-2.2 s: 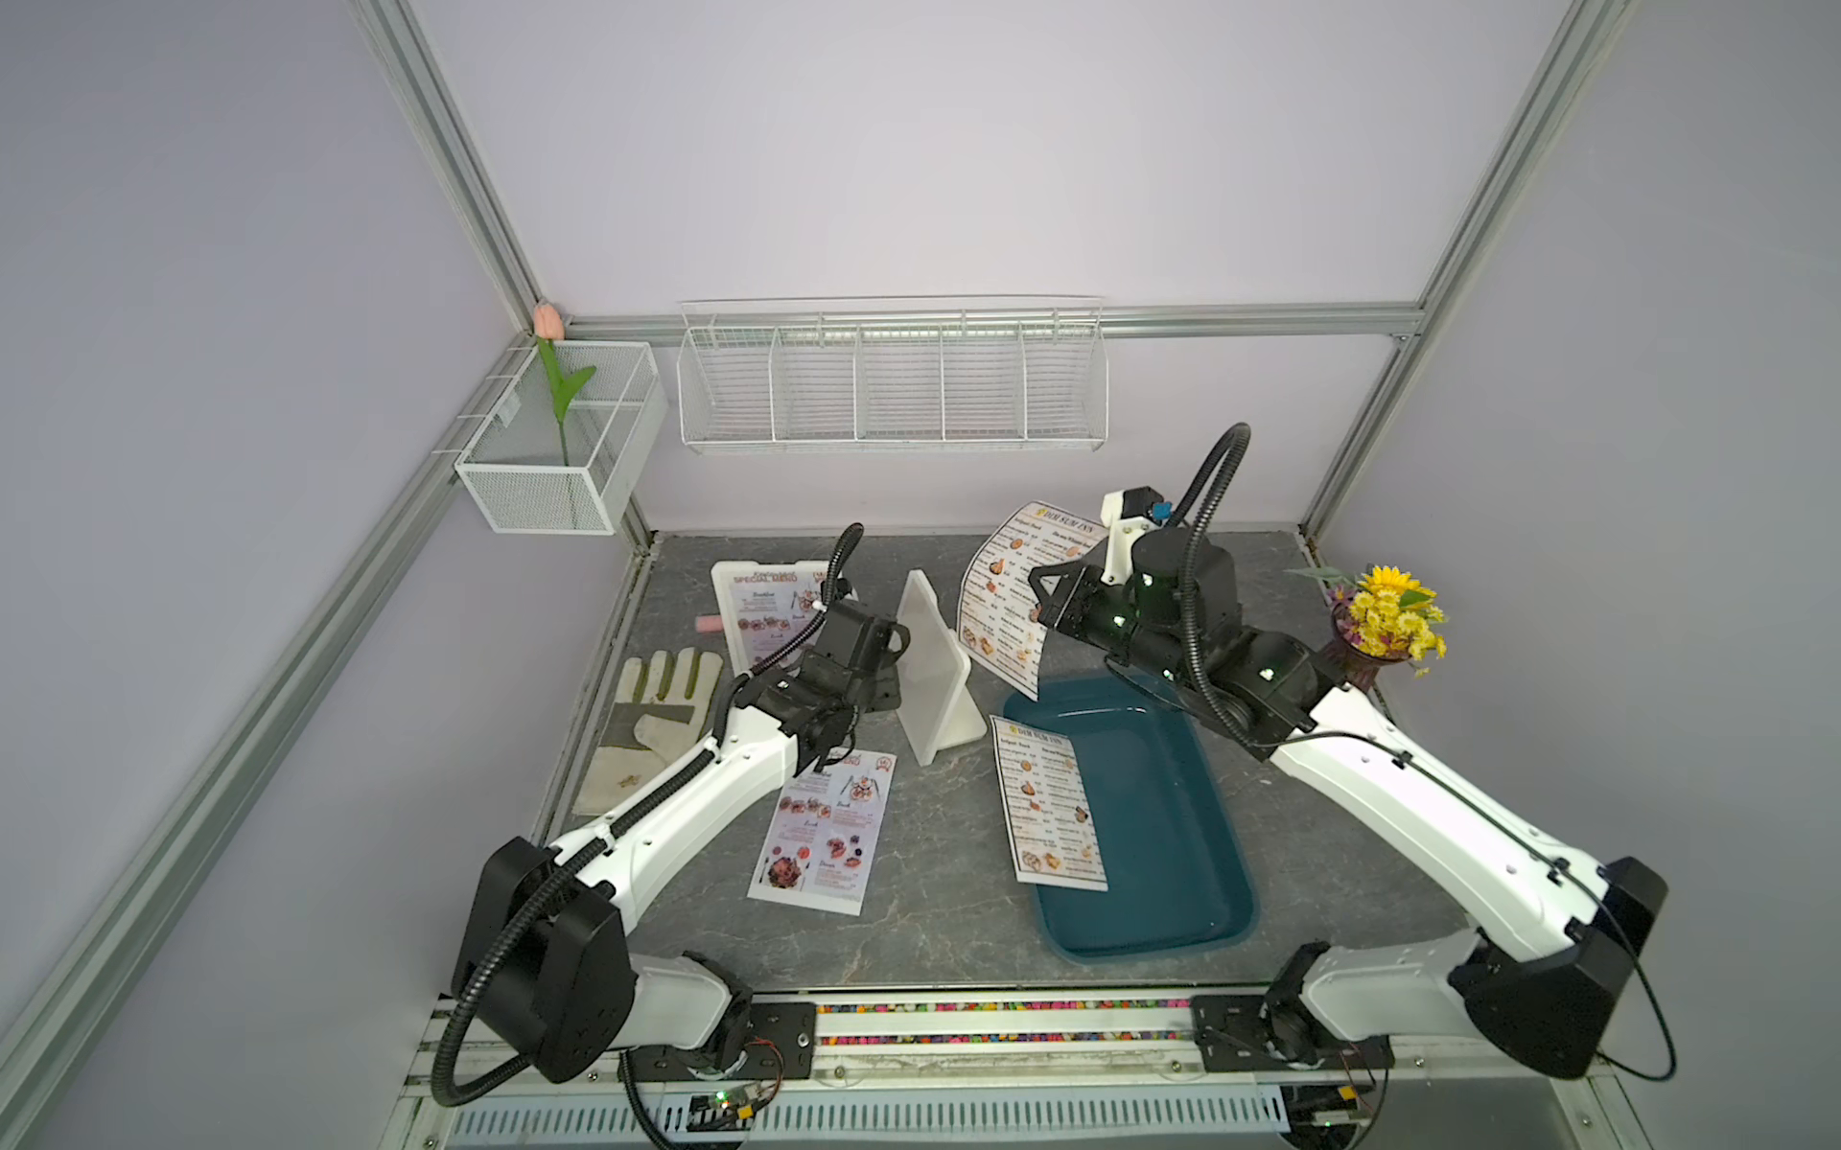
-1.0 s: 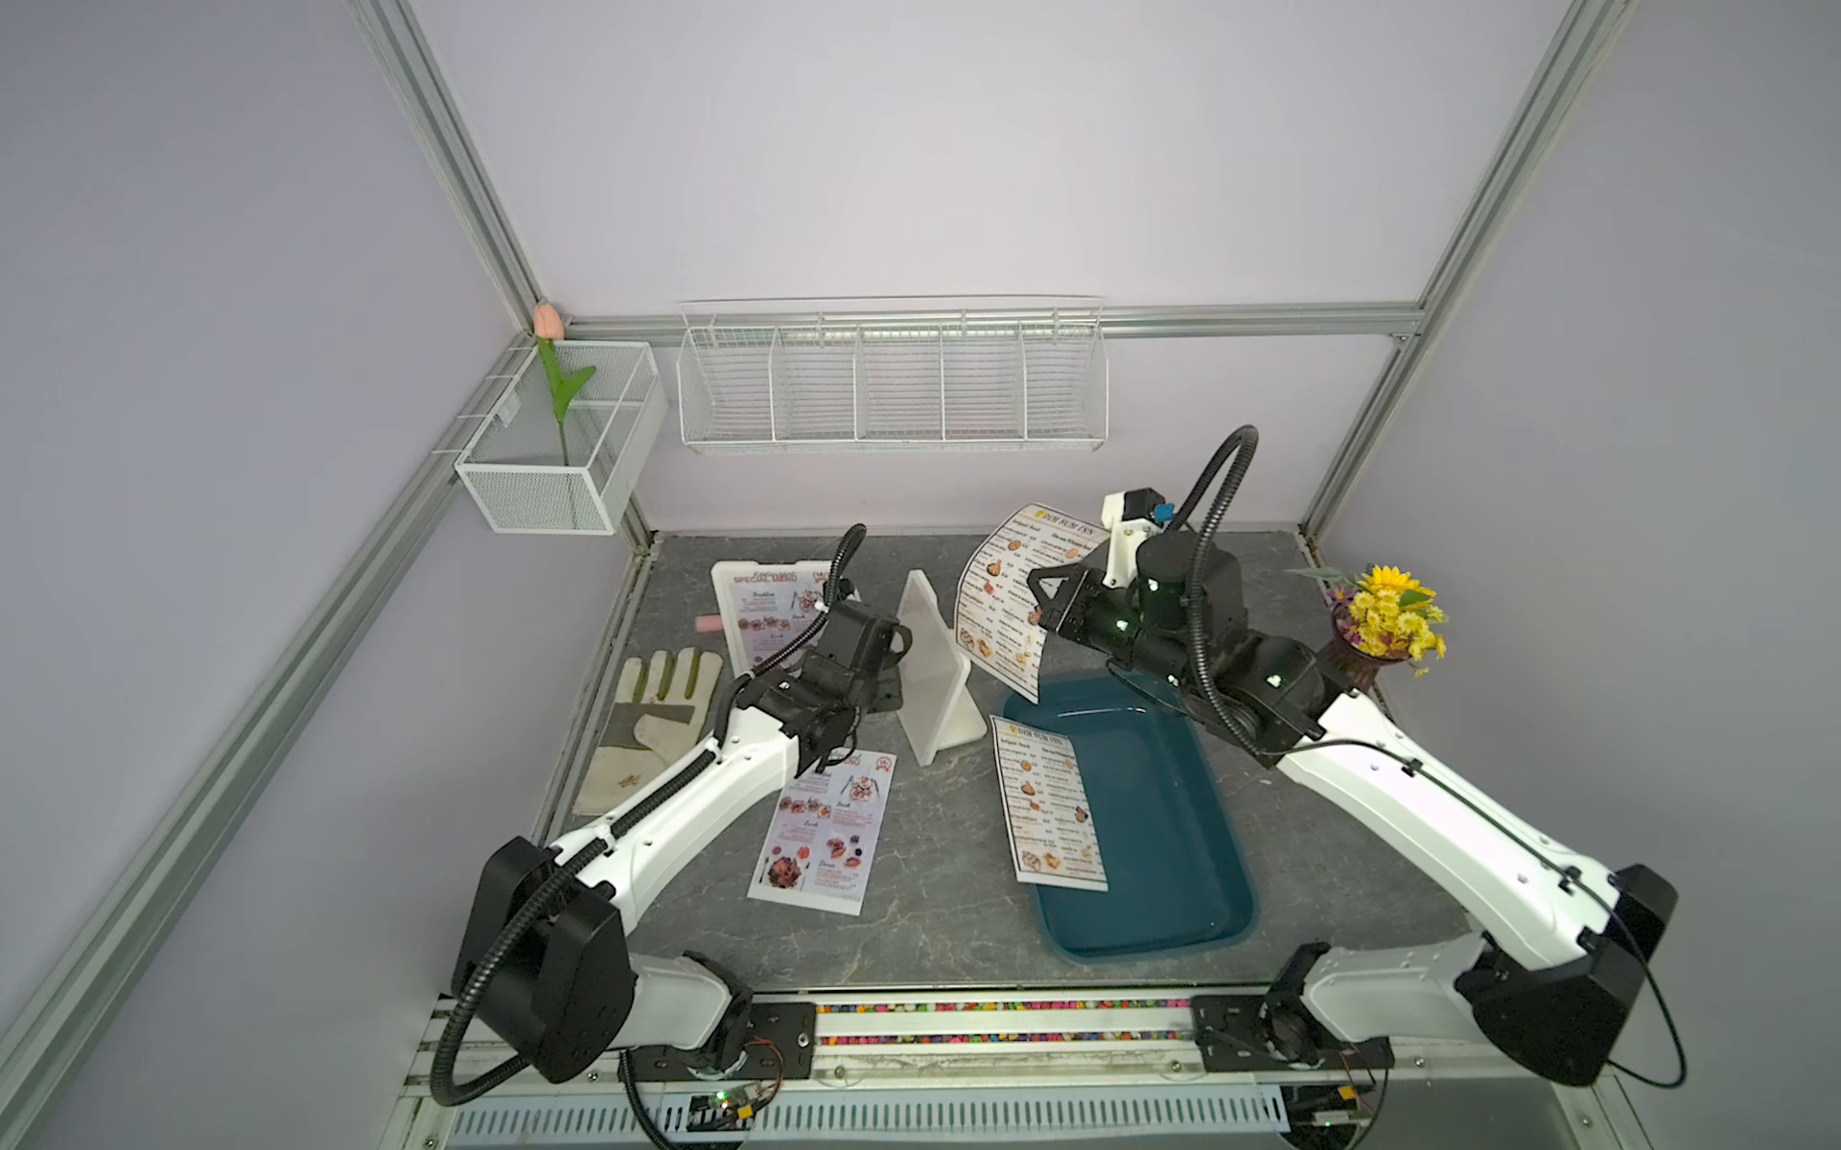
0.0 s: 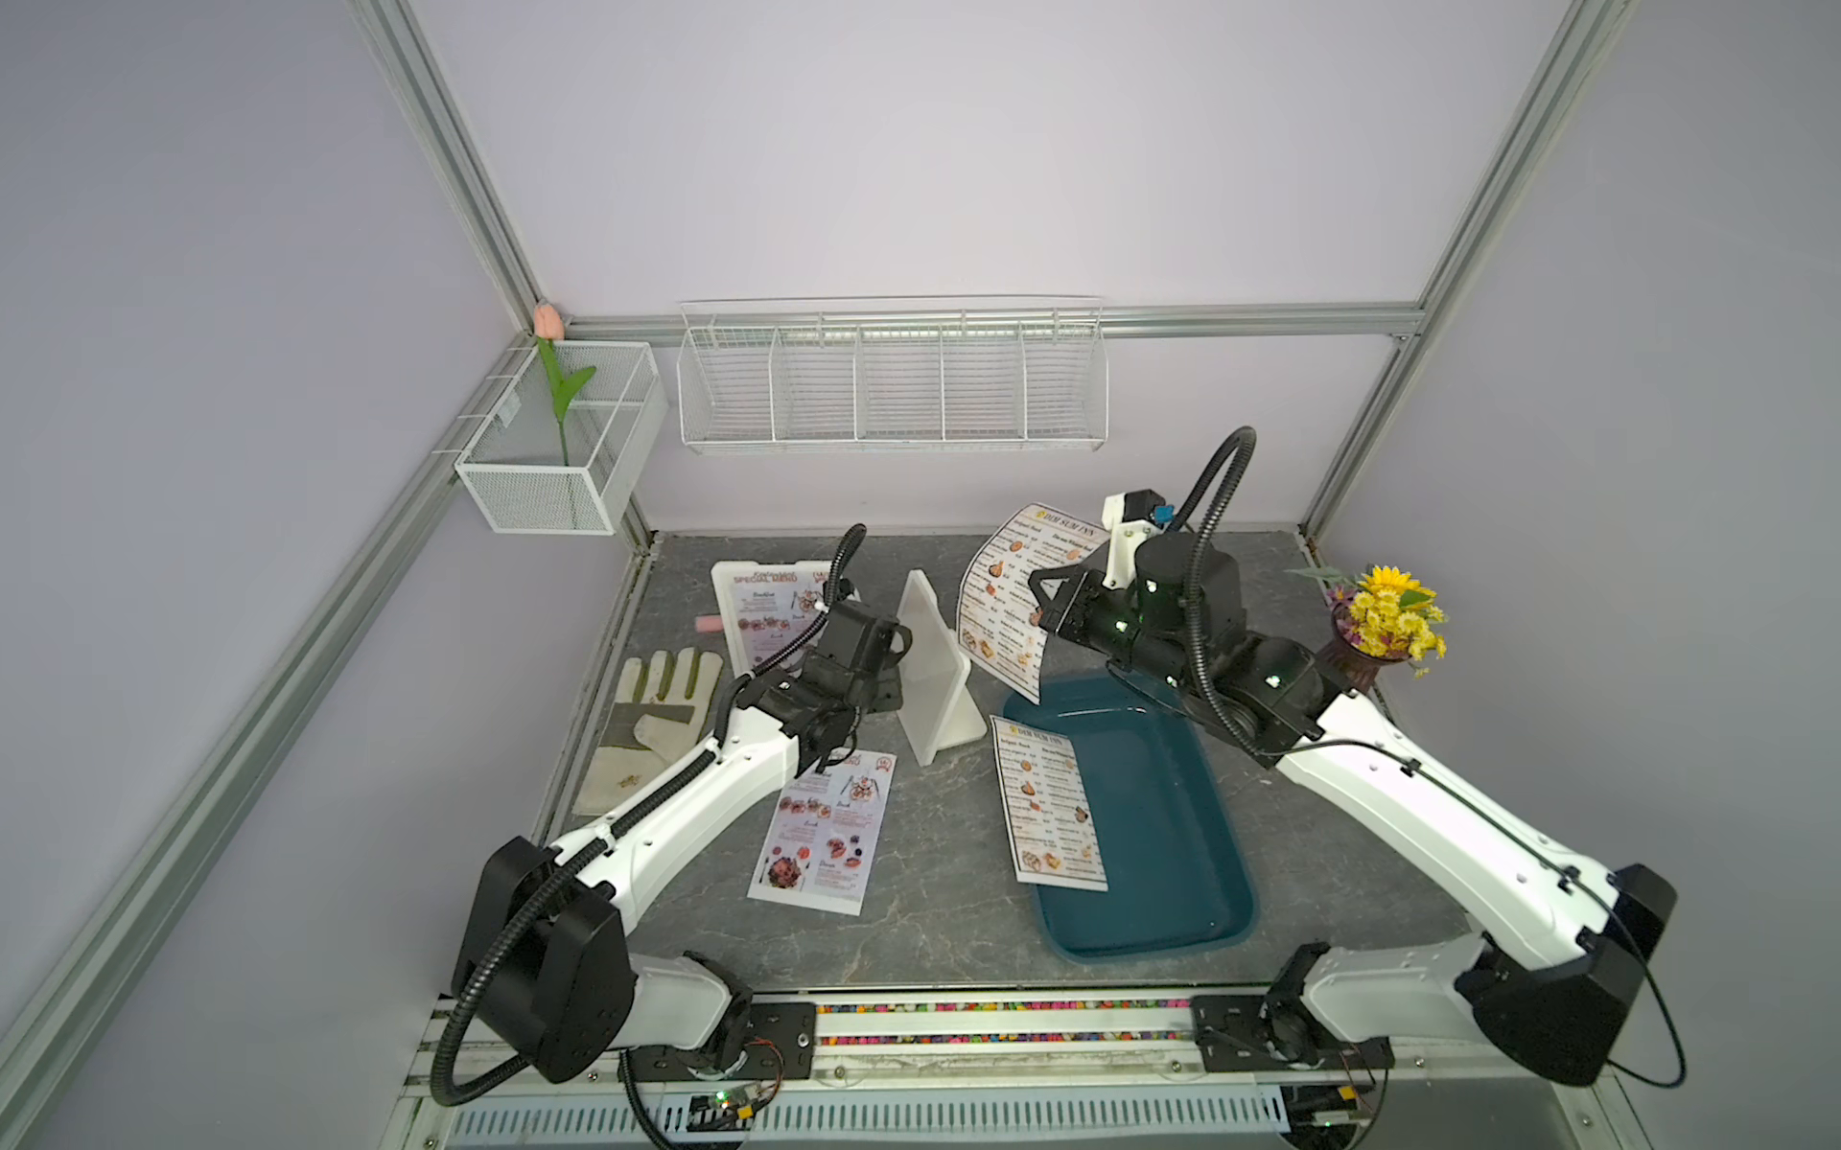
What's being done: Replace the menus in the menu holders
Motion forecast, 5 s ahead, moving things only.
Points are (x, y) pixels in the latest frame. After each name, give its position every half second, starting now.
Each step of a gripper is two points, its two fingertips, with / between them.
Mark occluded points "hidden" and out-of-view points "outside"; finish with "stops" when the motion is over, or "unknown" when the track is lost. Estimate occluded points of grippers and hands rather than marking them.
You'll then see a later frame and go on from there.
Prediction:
dim sum menu sheet: (1018, 595) (1018, 595) (1015, 595) (1013, 604) (995, 607) (995, 594) (982, 581) (967, 568) (958, 562) (958, 567) (945, 592)
left gripper: (889, 687)/(897, 704) (889, 687)/(897, 704) (889, 687)/(897, 704) (889, 687)/(897, 704) (895, 693)/(903, 713) (890, 689)/(899, 709) (889, 679)/(897, 699) (884, 662)/(893, 682) (880, 649)/(888, 669) stops
right gripper: (1030, 572)/(1030, 581) (1030, 575)/(1030, 584) (1030, 575)/(1030, 584) (1024, 581)/(1024, 589) (1007, 584)/(1007, 592) (1005, 573)/(1005, 582) (987, 565)/(987, 574) (970, 559)/(970, 567) (960, 559)/(960, 567) (956, 570)/(956, 579) (950, 577)/(950, 586)

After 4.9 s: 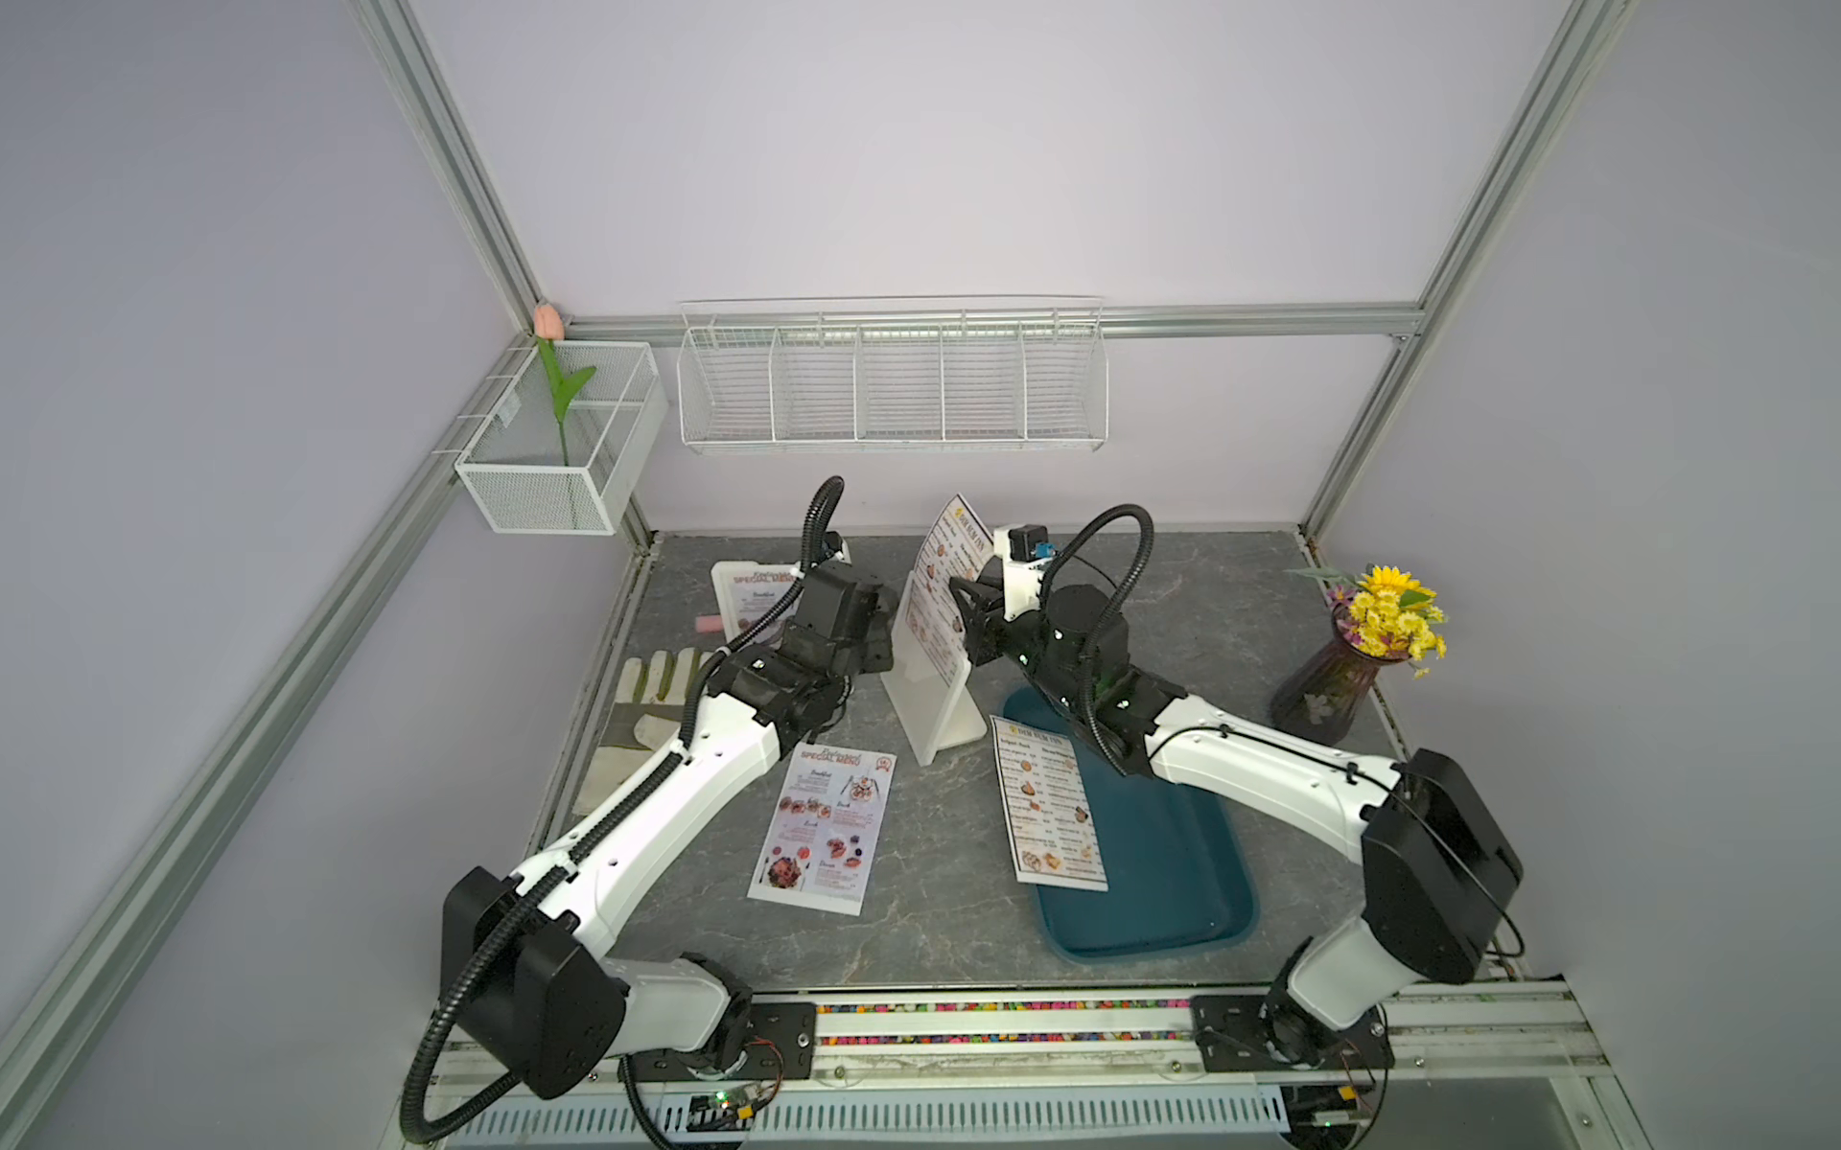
dim sum menu sheet: (946, 589) (942, 601) (936, 627) (937, 639) (932, 647) (929, 658) stops
right gripper: (949, 578)/(949, 586) (954, 575)/(954, 584) (948, 612)/(948, 620) (958, 628)/(958, 637) (958, 630)/(958, 638) (952, 638)/(952, 647) (946, 624)/(946, 632) (942, 608)/(942, 617) stops

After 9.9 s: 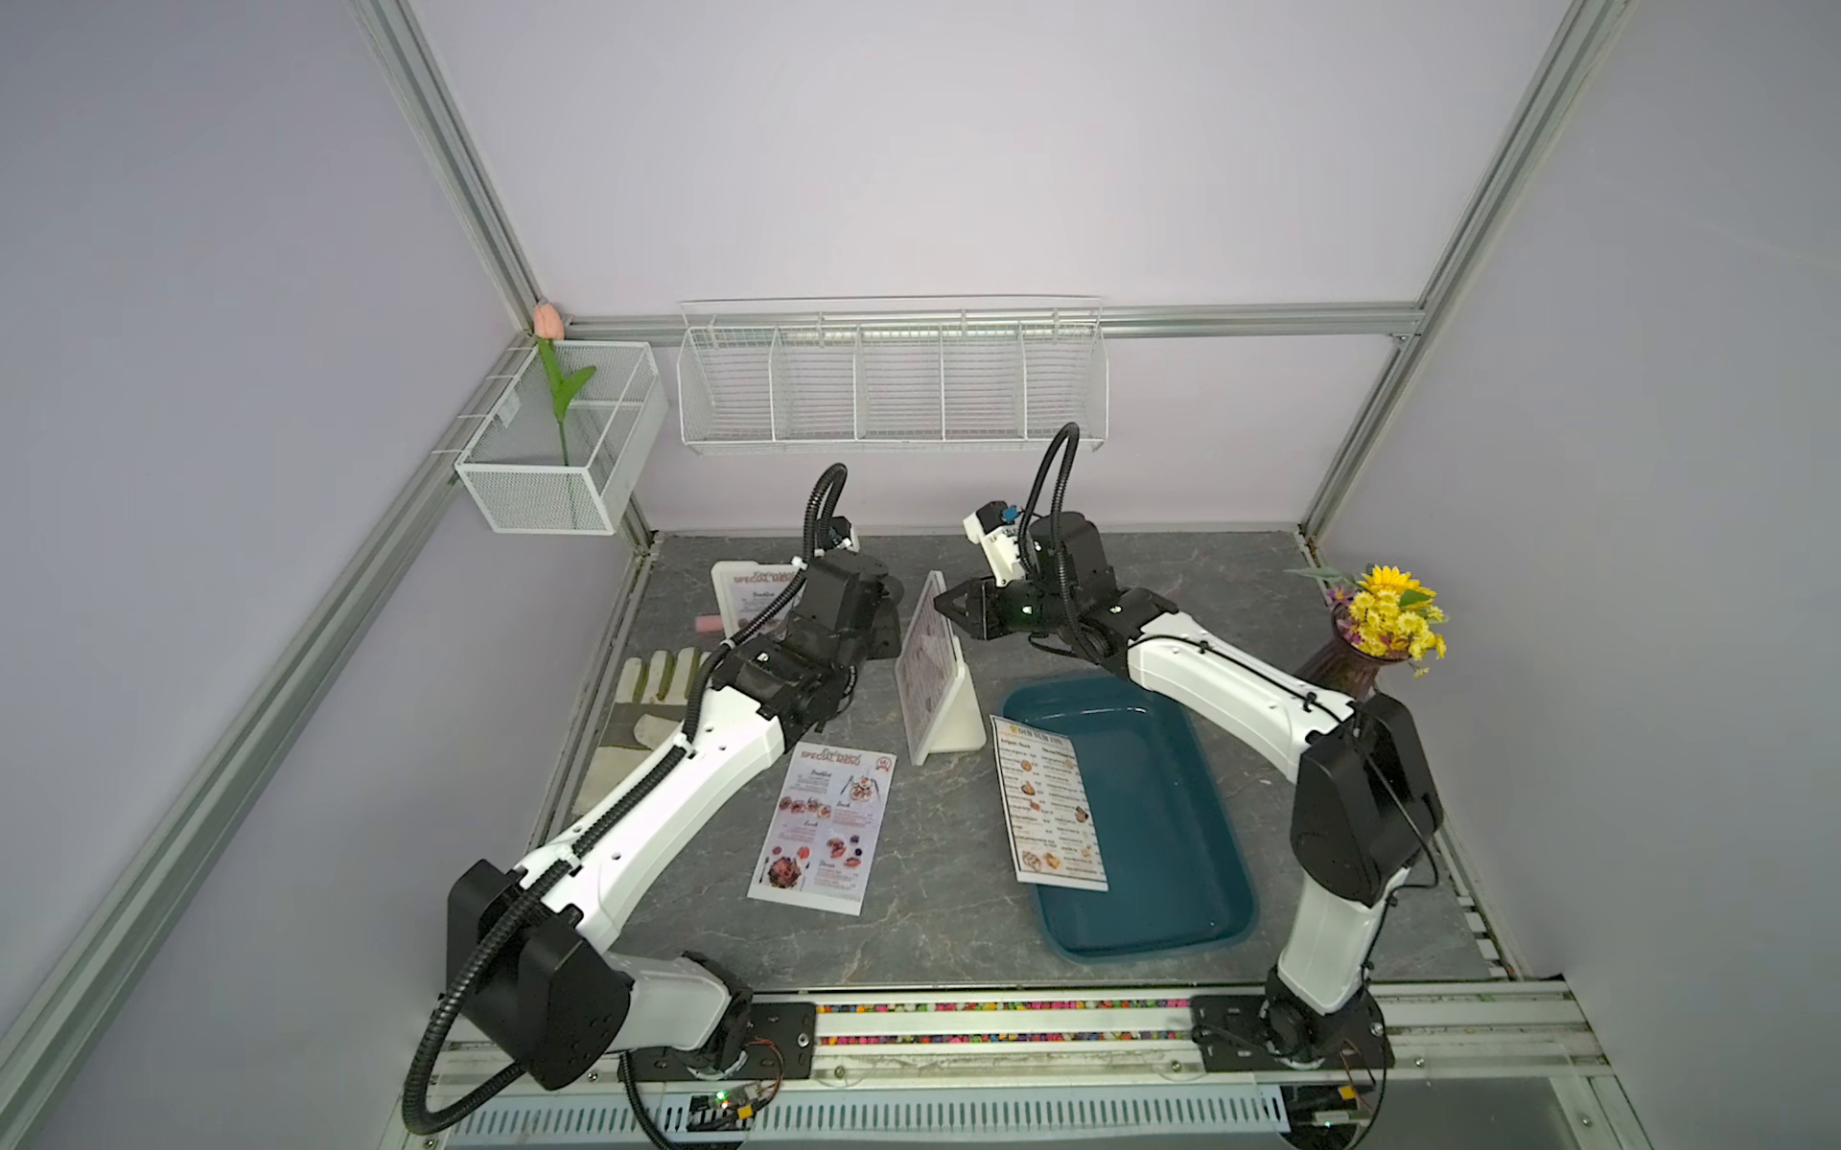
dim sum menu sheet: (926, 667) (926, 667) (926, 667) (926, 667) (926, 667) (926, 667) (929, 662) (936, 652) (943, 645) (963, 609) (991, 574)
white menu holder: (938, 676) (938, 676) (938, 676) (938, 676) (938, 676) (938, 676) (935, 668) (937, 653) (943, 645) (963, 609) (991, 574)
right gripper: (935, 598)/(935, 607) (944, 601)/(944, 610) (944, 603)/(944, 612) (943, 607)/(943, 615) (941, 609)/(941, 618) (933, 669)/(938, 680) (949, 681)/(953, 690) (968, 649)/(969, 660) (972, 629)/(972, 638) (995, 599)/(995, 608) (1023, 560)/(1023, 569)

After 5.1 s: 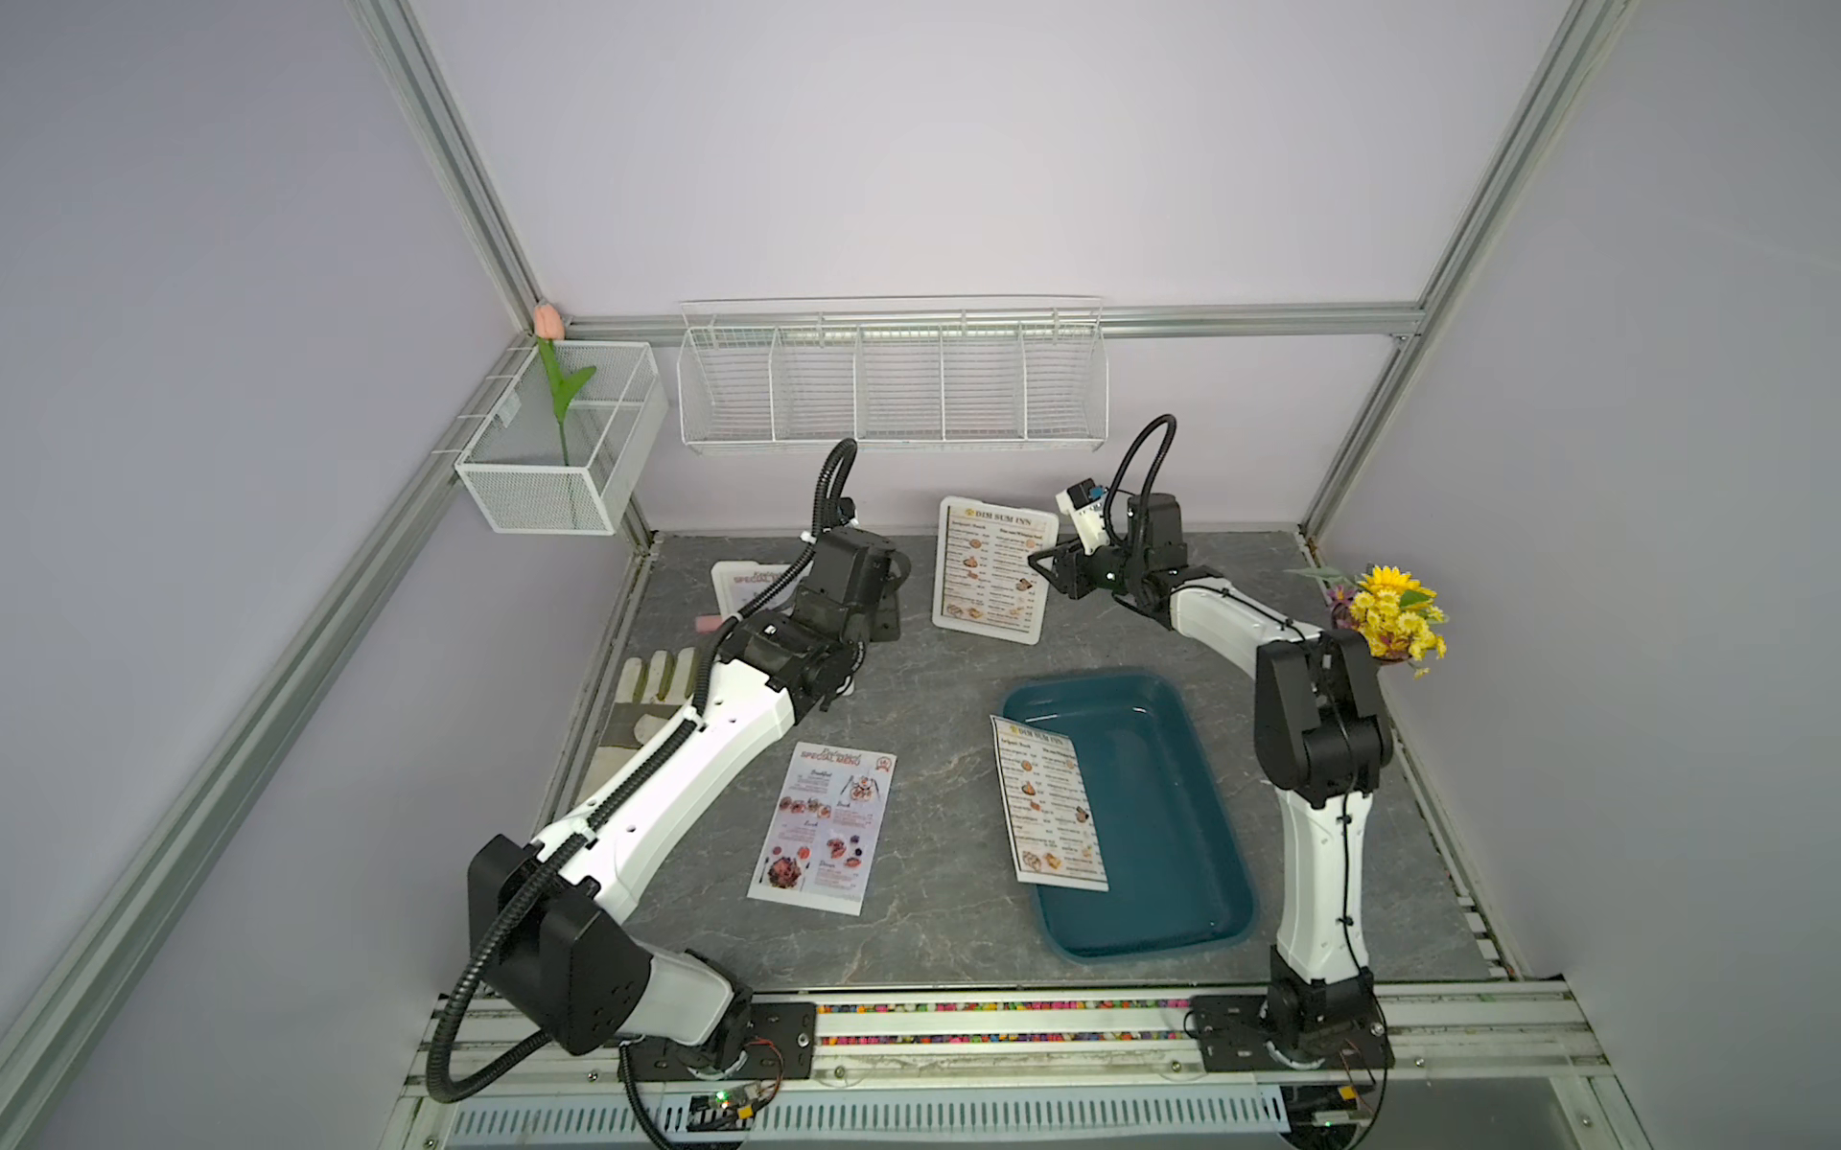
holder with pink menu: (785, 630) (785, 630) (785, 630) (785, 630) (785, 630) (783, 630) (808, 630) (865, 648) (910, 657) stops
left gripper: (886, 615)/(895, 635) (885, 616)/(893, 636) (846, 625)/(858, 639) (758, 660)/(781, 648) (764, 697)/(787, 681) (770, 719)/(793, 701) (771, 716)/(794, 699) (782, 709)/(806, 692) (799, 703)/(822, 685) (824, 672)/(839, 667) (856, 627)/(860, 640)
right gripper: (1027, 555)/(1027, 563) (1051, 556)/(1054, 568) (1026, 579)/(1025, 595) (909, 609)/(884, 639) (864, 618)/(844, 640) (828, 628)/(820, 639) (843, 637)/(841, 645) (897, 659)/(894, 668) (939, 673)/(936, 682) (955, 658)/(952, 668) (967, 632)/(964, 643)

